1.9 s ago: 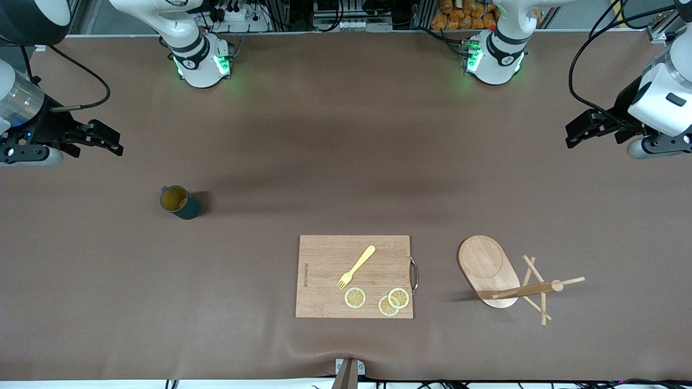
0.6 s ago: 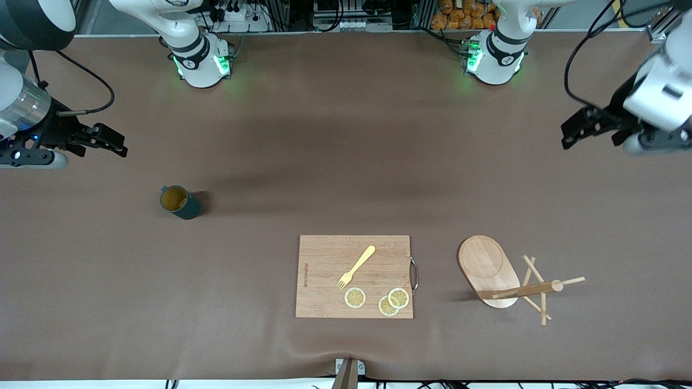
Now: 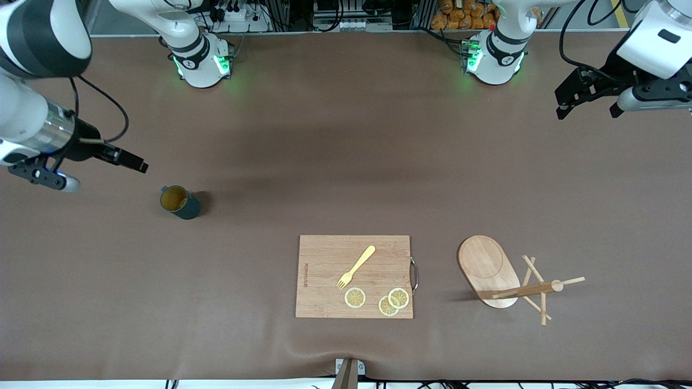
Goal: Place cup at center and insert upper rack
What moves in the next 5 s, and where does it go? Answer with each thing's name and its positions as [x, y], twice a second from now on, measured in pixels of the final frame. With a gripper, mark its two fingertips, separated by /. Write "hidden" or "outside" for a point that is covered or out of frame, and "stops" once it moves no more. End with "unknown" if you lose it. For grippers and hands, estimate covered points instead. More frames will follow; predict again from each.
dark teal mug: [181, 202] [181, 202] [181, 202] [181, 202] [181, 202] [181, 202] [178, 205] [176, 208] [201, 204] [266, 182] [319, 159]
robot's left gripper: [560, 117]/[609, 115] [564, 133]/[611, 129] [560, 136]/[606, 132] [566, 141]/[611, 136] [575, 152]/[618, 147] [567, 154]/[612, 150] stops
robot's right gripper: [114, 159]/[145, 169] [125, 177]/[150, 193] [134, 190]/[156, 209] [158, 197]/[177, 218] [168, 201]/[186, 222] [177, 205]/[189, 220] [183, 212]/[184, 213] [183, 214]/[184, 215] [203, 213]/[204, 214] [274, 189]/[275, 190] [328, 164]/[329, 166]

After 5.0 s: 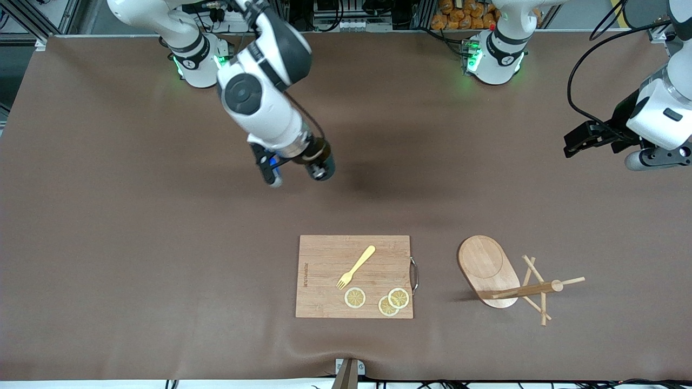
dark teal mug: [318, 160] [339, 149] [352, 151] [357, 154] [359, 152] [361, 150] stops
robot's left gripper: [567, 154]/[610, 150] [564, 155]/[607, 150] [561, 155]/[604, 150] [557, 157]/[599, 152] [555, 157]/[598, 153] [555, 157]/[597, 153] [552, 156]/[594, 153] [543, 151]/[586, 148] [536, 129]/[579, 122] [502, 117]/[541, 99] [418, 117]/[446, 91]
robot's right gripper: [325, 166]/[326, 167] [352, 146]/[352, 147] [358, 159]/[358, 161] [361, 161]/[362, 163] [369, 152]/[370, 153] [372, 151]/[373, 152] [370, 149]/[375, 157] [364, 141]/[379, 162] [317, 143]/[339, 165] [229, 150]/[258, 166] [140, 160]/[175, 165]

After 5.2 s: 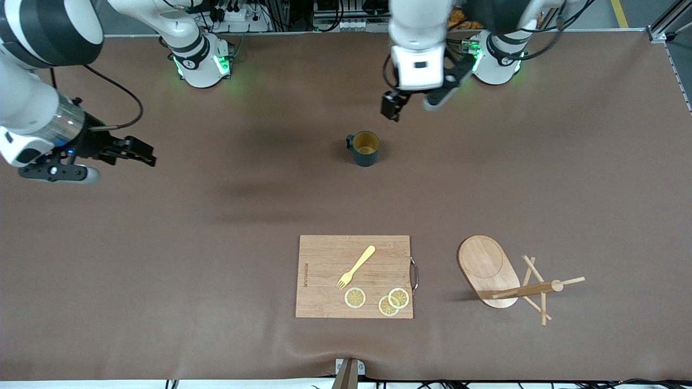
robot's left gripper: [395, 118]/[420, 92] [352, 124]/[371, 99] [335, 138]/[351, 115] [332, 143]/[347, 121] [337, 145]/[350, 124] [339, 150]/[350, 130] [341, 147]/[352, 128] [341, 146]/[350, 130] [346, 146]/[356, 130] [348, 144]/[355, 131] [349, 141]/[351, 137]
robot's right gripper: [118, 161]/[154, 163] [92, 166]/[131, 165] stops

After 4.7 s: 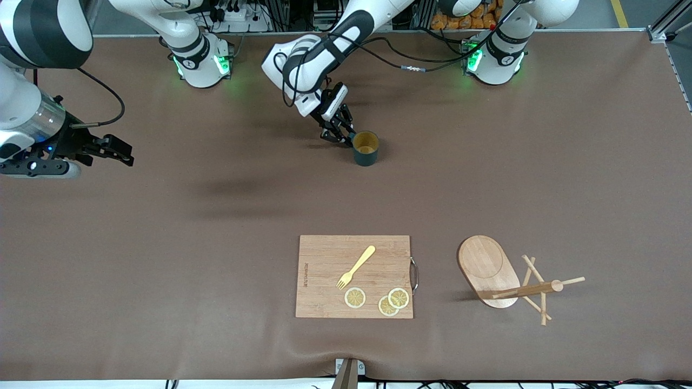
dark teal mug: [364, 148] [362, 151] [367, 161] [383, 174] [422, 191] [469, 212] [491, 221] [496, 225] [501, 234] [498, 241] [500, 244]
robot's left gripper: [349, 143]/[354, 134] [347, 142]/[349, 138] [347, 153]/[350, 148] [362, 162]/[366, 155] [403, 177]/[407, 170] [462, 198]/[465, 191] [499, 209]/[501, 201] [499, 211]/[501, 203] [512, 223]/[513, 215] [509, 229]/[509, 221] [516, 235]/[515, 227]

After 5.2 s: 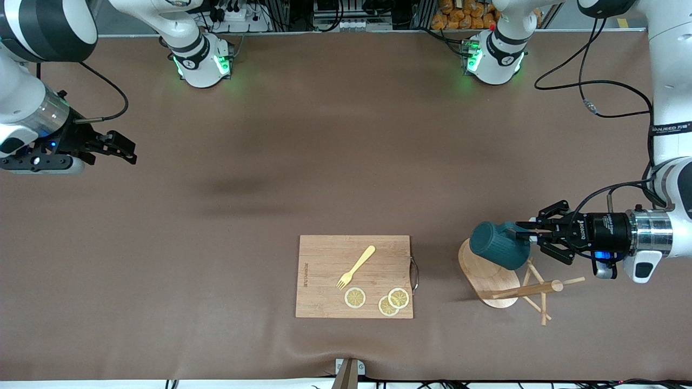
dark teal mug: [501, 245] [506, 249] [511, 252] [515, 254] [517, 252] [514, 250] [514, 250] [520, 252] [523, 256] [524, 261] [524, 265]
robot's left gripper: [516, 235]/[515, 227] [524, 240]/[523, 231] [530, 244]/[529, 236] [536, 246]/[534, 237] [538, 244]/[537, 236] [534, 241]/[533, 233] [534, 241]/[533, 232] [541, 243]/[539, 235] [543, 247]/[541, 239] [545, 252]/[543, 244] [544, 254]/[542, 246]
robot's right gripper: [96, 161]/[134, 161] [97, 162]/[135, 161] [101, 163]/[139, 161] [102, 163]/[140, 162] [102, 164]/[140, 162] [99, 164]/[137, 163] [78, 153]/[117, 151] [70, 141]/[111, 139] [88, 152]/[128, 150] [97, 152]/[138, 149] [102, 152]/[142, 150]

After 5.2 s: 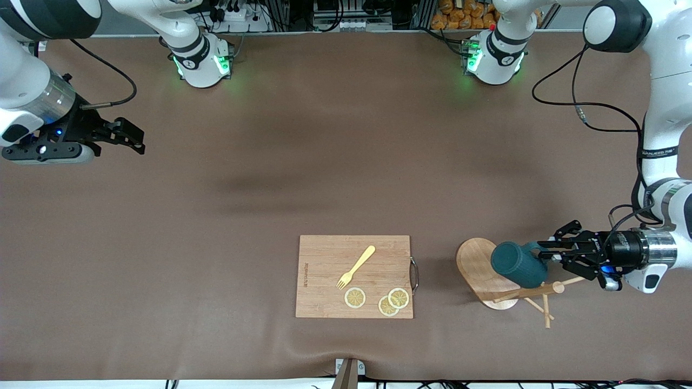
robot's left gripper: [540, 255]/[537, 246] [540, 260]/[534, 242] [549, 270]/[538, 234] [572, 265]/[557, 228] [599, 240]/[585, 206] [606, 206]/[597, 177] [581, 168]/[591, 146] [578, 166]/[600, 146] [573, 156]/[608, 142] [589, 156]/[632, 147] [595, 148]/[639, 140]
robot's right gripper: [102, 153]/[142, 151] [103, 155]/[143, 153] [104, 159]/[144, 157] [104, 160]/[144, 158] [106, 160]/[146, 158] [104, 161]/[144, 159] [104, 161]/[144, 159] [104, 161]/[144, 159] [104, 161]/[144, 159] [109, 151]/[149, 148] [129, 148]/[170, 142]

